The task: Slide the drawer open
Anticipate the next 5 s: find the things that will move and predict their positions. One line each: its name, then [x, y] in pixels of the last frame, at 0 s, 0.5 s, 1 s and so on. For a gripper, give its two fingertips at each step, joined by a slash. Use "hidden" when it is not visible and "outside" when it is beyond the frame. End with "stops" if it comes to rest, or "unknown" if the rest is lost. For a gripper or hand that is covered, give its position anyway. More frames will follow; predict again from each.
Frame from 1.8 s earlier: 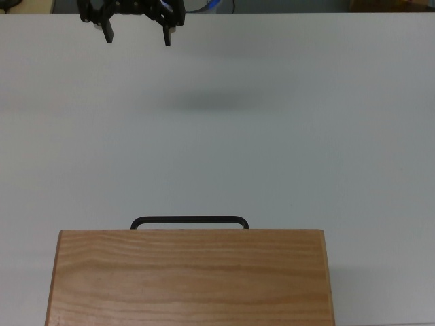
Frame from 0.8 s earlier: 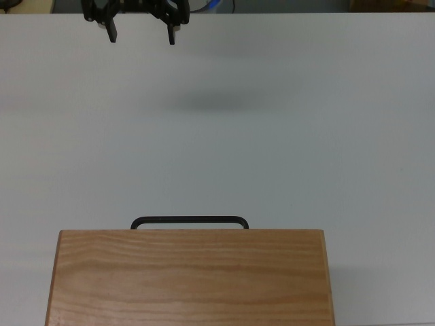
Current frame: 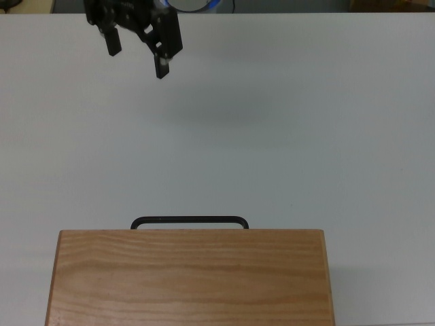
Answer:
wooden drawer with black handle: [190, 321] [190, 321] [190, 321] [190, 321] [190, 321] [190, 319] [191, 306] [195, 265] [198, 228] [200, 196] [203, 172]
gripper: [118, 56]/[161, 76] [156, 81]/[173, 114] [170, 136]/[181, 169] [175, 180]/[185, 211] [171, 199]/[180, 226] [170, 218]/[175, 233] [173, 217]/[174, 221] [178, 181]/[179, 185] [182, 146]/[183, 149] [183, 117]/[184, 121] [185, 95]/[187, 98]

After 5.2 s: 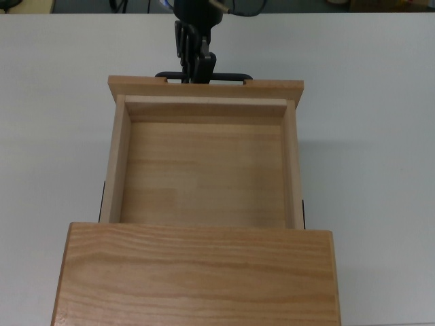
gripper: [188, 88]/[190, 92] [194, 72]/[208, 87] [183, 48]/[217, 71] [165, 17]/[214, 26] [158, 14]/[208, 14] [156, 2]/[206, 2] [155, 2]/[205, 2] [148, 1]/[199, 2] [147, 2]/[198, 3] [148, 7]/[199, 7] [148, 7]/[199, 7]

